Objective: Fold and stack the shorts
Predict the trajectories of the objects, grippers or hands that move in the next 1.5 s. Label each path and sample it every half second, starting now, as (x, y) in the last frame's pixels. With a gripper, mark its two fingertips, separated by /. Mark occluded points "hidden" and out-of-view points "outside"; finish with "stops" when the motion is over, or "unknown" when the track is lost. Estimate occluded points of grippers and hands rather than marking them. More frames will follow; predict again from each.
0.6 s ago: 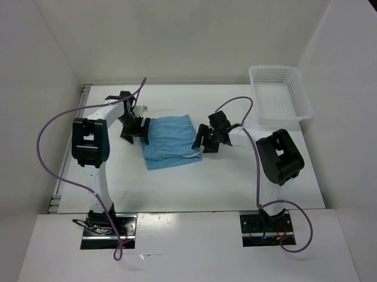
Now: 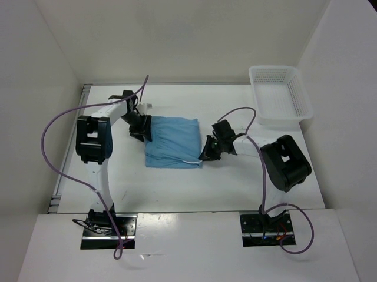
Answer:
robot's left gripper: (144, 141)/(151, 140) (141, 139)/(152, 139) (105, 112)/(122, 111) (60, 114)/(83, 110)
robot's right gripper: (199, 159)/(199, 159) (205, 146)/(221, 151) (228, 129)/(248, 132) (242, 127)/(263, 130)

